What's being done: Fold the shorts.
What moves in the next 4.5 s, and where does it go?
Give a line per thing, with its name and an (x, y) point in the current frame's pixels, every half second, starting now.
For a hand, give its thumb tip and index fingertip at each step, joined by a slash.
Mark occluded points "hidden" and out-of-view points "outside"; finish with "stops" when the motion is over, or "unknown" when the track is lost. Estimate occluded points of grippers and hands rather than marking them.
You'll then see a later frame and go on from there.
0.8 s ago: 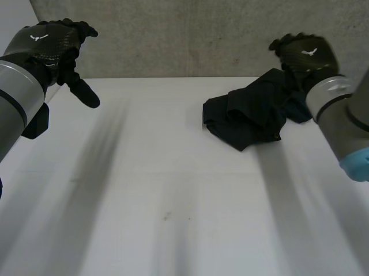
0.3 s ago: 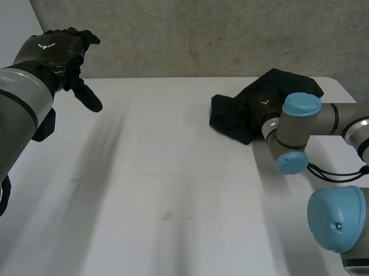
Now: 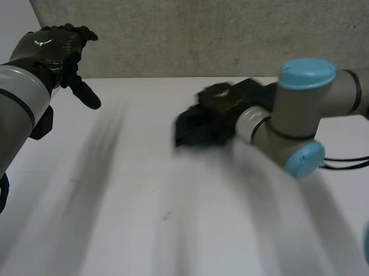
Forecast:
black shorts: (232, 112) (170, 186) (159, 172) (151, 168) (153, 173) (181, 168) (223, 169) (232, 170) (204, 177) (204, 177)
left robot hand: (96, 105)/(96, 38) (104, 117)/(108, 51) (99, 110)/(103, 70) (91, 123)/(92, 96) (78, 142)/(75, 107) (95, 154)/(96, 108) (153, 200)/(164, 150) (176, 215)/(183, 185) (122, 159)/(123, 137) (136, 185)/(142, 132)
right robot hand: (209, 125)/(197, 105) (210, 174)/(186, 125) (210, 110)/(191, 69) (205, 129)/(186, 93) (197, 204)/(179, 172) (216, 172)/(205, 145) (263, 154)/(245, 114) (307, 186)/(278, 144) (299, 206)/(269, 166) (305, 201)/(279, 167)

